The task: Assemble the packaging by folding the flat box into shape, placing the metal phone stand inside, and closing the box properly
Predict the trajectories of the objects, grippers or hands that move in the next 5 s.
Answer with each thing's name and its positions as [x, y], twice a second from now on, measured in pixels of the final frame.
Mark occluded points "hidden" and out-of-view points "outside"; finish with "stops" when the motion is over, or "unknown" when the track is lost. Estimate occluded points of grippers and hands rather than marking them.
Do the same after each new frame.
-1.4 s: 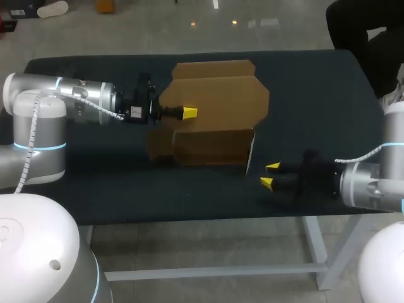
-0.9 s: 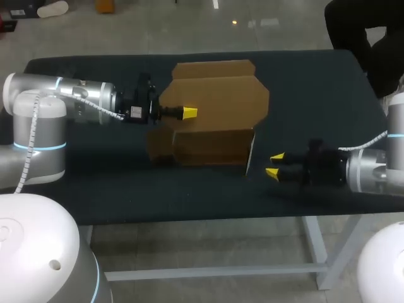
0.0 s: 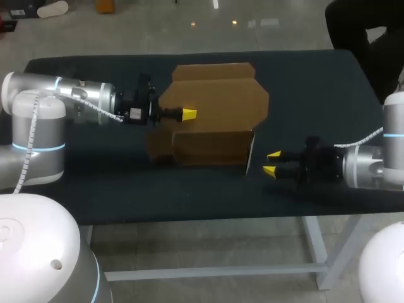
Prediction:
robot's right gripper: [271, 162] [270, 161] [269, 161] [265, 157] [261, 151] [256, 150] [253, 152] [253, 150] [254, 149] [253, 147] [251, 147]

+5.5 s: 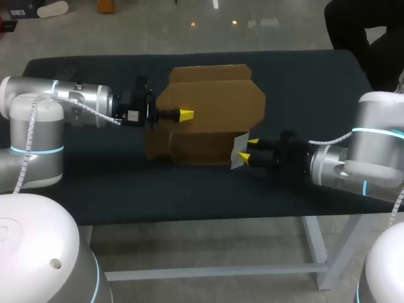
robot's right gripper: [248, 149] [250, 152] [252, 149] [250, 148] [249, 149] [247, 144] [247, 142] [246, 139] stops

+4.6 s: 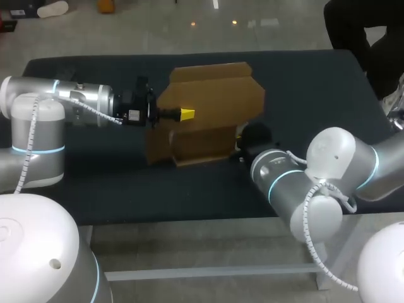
brown cardboard box: [206, 114] [207, 119] [207, 124] [211, 128] [219, 129] [221, 138] [227, 137] [236, 133] [244, 124] [249, 115] [251, 107]
robot's left gripper: [188, 113] [188, 113] [188, 111] [178, 105] [161, 101] [149, 105] [140, 109] [137, 105] [132, 107] [126, 108] [126, 106]
robot's right gripper: [246, 137] [246, 138] [245, 138] [249, 137] [255, 136] [256, 134] [258, 133] [258, 130] [262, 129] stops

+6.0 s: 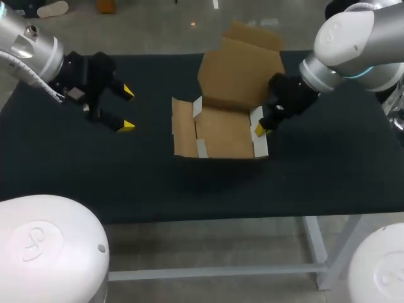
brown cardboard box: [230, 98] [221, 105] [219, 115] [217, 122] [214, 124] [207, 127] [205, 134] stops
robot's left gripper: [127, 110] [127, 117] [130, 125] stops
robot's right gripper: [262, 132] [261, 137] [264, 144] [264, 149] [262, 150] [254, 149] [252, 155] stops

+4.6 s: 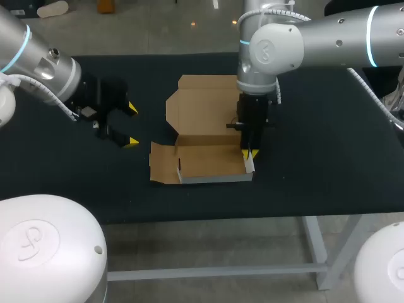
brown cardboard box: [207, 132] [207, 133] [206, 132] [205, 131] [205, 132] [205, 132] [207, 133] [210, 134] [215, 131] stops

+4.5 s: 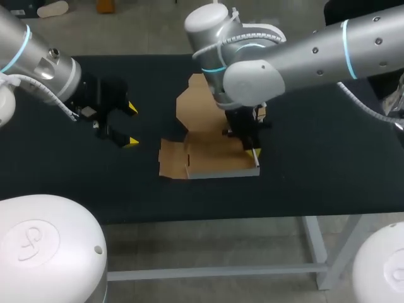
robot's left gripper: [131, 126] [131, 126] [131, 126] [131, 126] [131, 126] [132, 126] [127, 132] [134, 142] [134, 148] [142, 155] [149, 161]

